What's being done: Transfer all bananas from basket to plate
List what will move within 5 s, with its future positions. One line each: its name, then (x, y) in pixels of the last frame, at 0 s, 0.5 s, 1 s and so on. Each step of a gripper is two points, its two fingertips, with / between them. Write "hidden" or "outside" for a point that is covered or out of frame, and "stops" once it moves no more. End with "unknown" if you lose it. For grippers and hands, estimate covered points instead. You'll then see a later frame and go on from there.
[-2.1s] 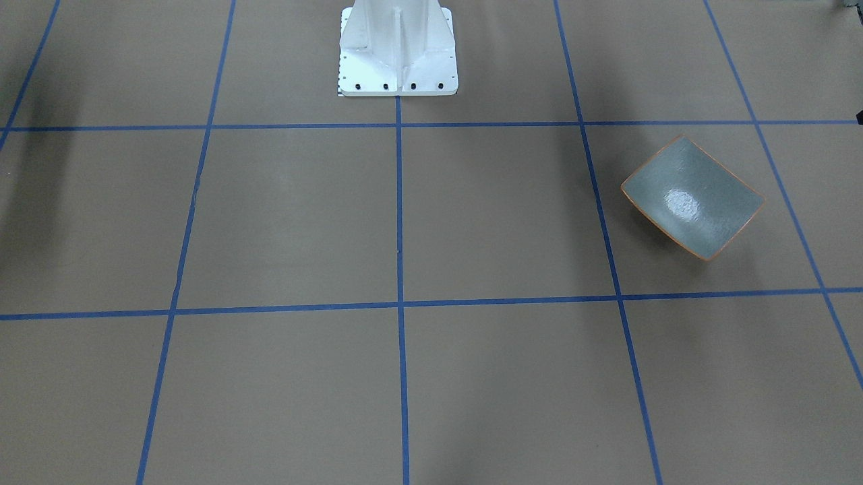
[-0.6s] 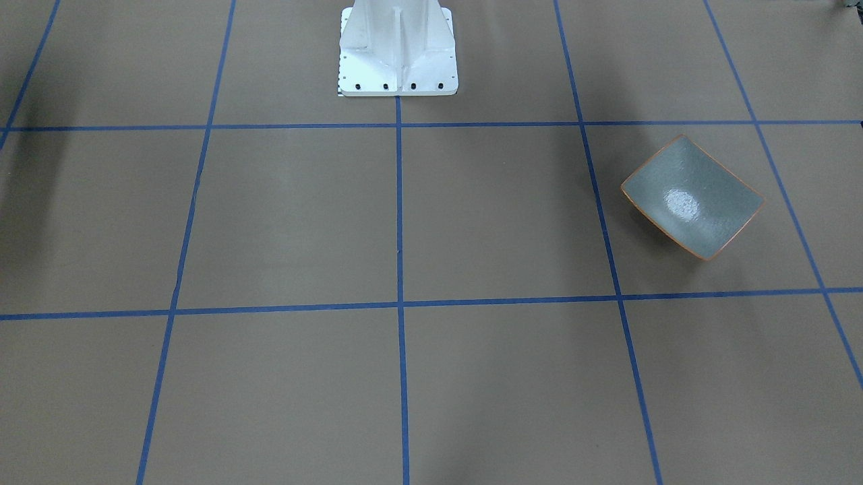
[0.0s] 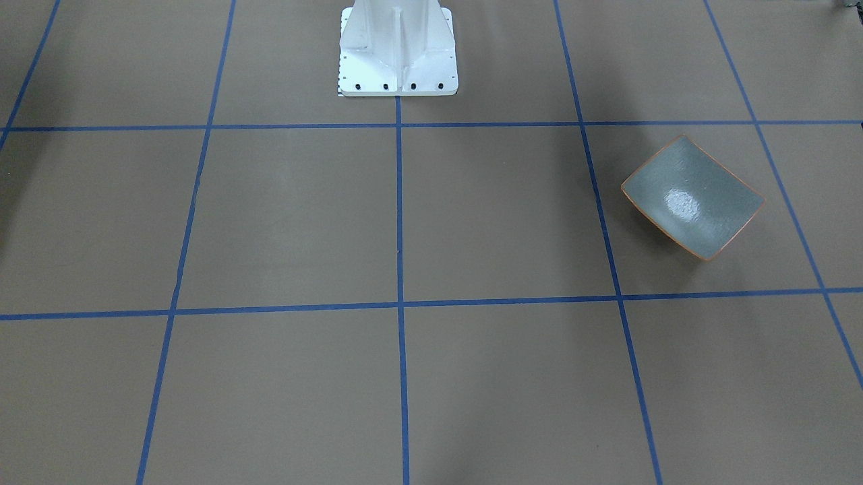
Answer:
small yellow banana: hidden hidden hidden hidden hidden hidden hidden hidden hidden (320, 241) (423, 187)
robot's left gripper: outside outside outside outside outside outside outside (809, 235)/(756, 200) (648, 215)/(608, 182) (540, 183)/(504, 164) (474, 175)/(440, 163)
robot's right gripper: outside outside outside outside outside outside outside (48, 258)/(24, 267) (236, 243)/(215, 250) (368, 205)/(348, 214) (424, 166)/(403, 176)

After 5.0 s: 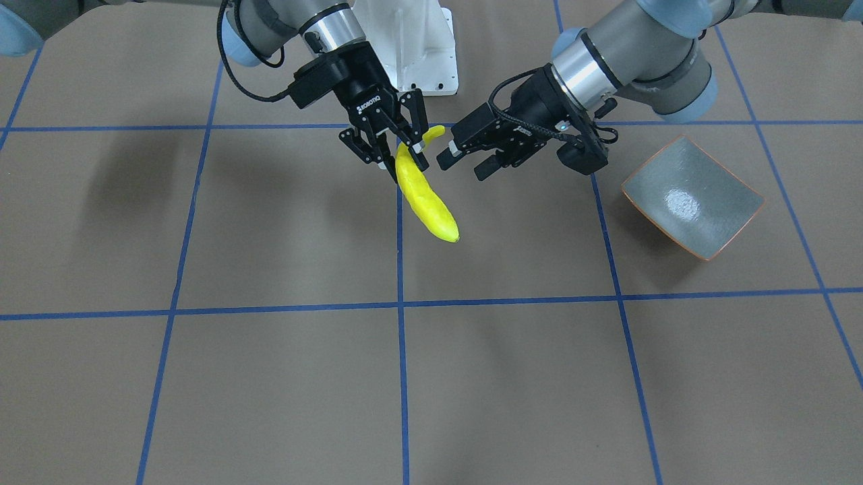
small yellow banana: (422, 189) (430, 168) (438, 147) (440, 139) (442, 135) (455, 140) (542, 156) (609, 173) (657, 189) (683, 199) (685, 202)
robot's left gripper: (477, 175)/(443, 164) (466, 174)/(432, 164) (457, 177)/(433, 170) (447, 174)/(432, 170) (448, 172)/(433, 168) (472, 180)/(458, 176) (556, 193)/(544, 191) (631, 201)/(618, 201) (682, 224)/(666, 224) (696, 231)/(679, 231) (720, 232)/(689, 230)
robot's right gripper: (422, 169)/(400, 179) (439, 139)/(418, 151) (444, 126)/(423, 138) (450, 108)/(423, 127) (451, 93)/(407, 125) (384, 159)/(339, 180) (254, 229)/(202, 236) (90, 238)/(28, 248) outside outside outside

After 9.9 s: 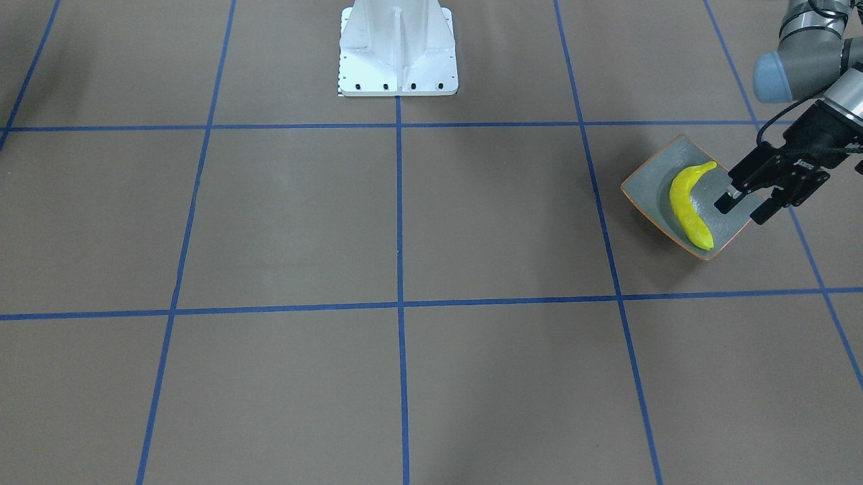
long yellow banana: hidden hidden hidden hidden (5, 273) (139, 229) (226, 191) (305, 156) (330, 139) (355, 122) (365, 114)
robot's left gripper: (754, 221)/(719, 210) (748, 221)/(714, 209) (722, 227)/(686, 210) (612, 229)/(572, 201) (523, 210)/(482, 177) (475, 193)/(434, 155) (449, 179)/(410, 138) (433, 165)/(397, 122) (421, 152)/(386, 107) (420, 150)/(385, 104) (413, 146)/(385, 108)
robot's right gripper: outside outside outside outside outside (119, 207)/(106, 205) (242, 158)/(227, 158) (299, 116)/(282, 120) (330, 104)/(312, 110) (341, 90)/(323, 98) (348, 88)/(329, 95)

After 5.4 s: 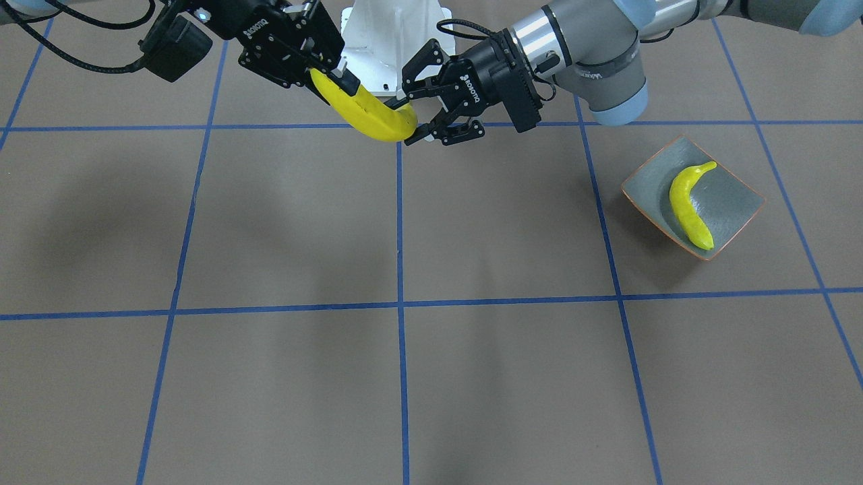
long yellow banana: (365, 112) (357, 123) (396, 139) (441, 156) (515, 166) (603, 168) (638, 177) (673, 185) (679, 189) stops
robot's left gripper: (405, 139)/(386, 111) (408, 142)/(393, 120) (418, 149)/(403, 129) (456, 164)/(442, 147) (566, 174)/(552, 161) (658, 161)/(647, 152) (704, 172)/(694, 164) (706, 182)/(693, 172) (713, 185)/(693, 167) (770, 185)/(750, 164) (823, 196)/(793, 168)
robot's right gripper: (354, 90)/(335, 98) (361, 77)/(320, 102) (327, 75)/(283, 106) (223, 132)/(185, 149) (84, 214)/(39, 218) outside outside outside outside outside outside

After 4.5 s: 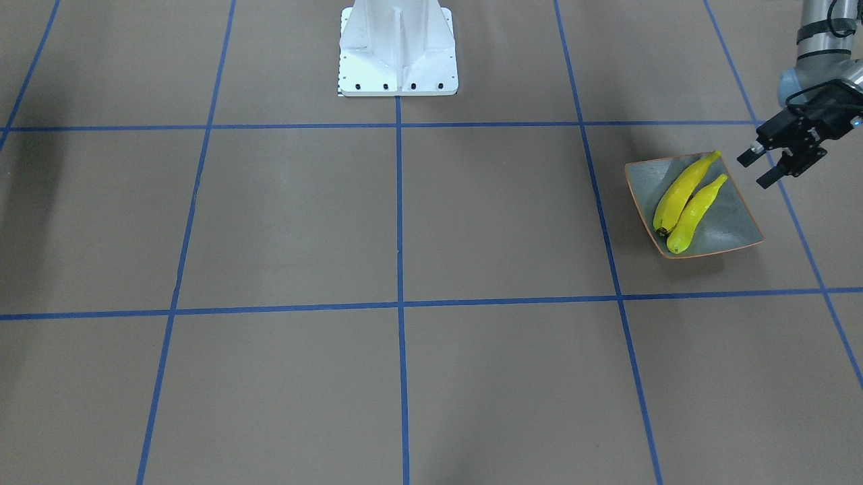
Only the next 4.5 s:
robot's left gripper: (776, 185)/(756, 163) (825, 197)/(794, 169) (827, 207)/(794, 176) (827, 203)/(794, 173) (827, 203)/(794, 172) (827, 203)/(794, 172) (827, 203)/(794, 172) (827, 203)/(794, 172) (826, 205)/(793, 174) (821, 221)/(792, 190)

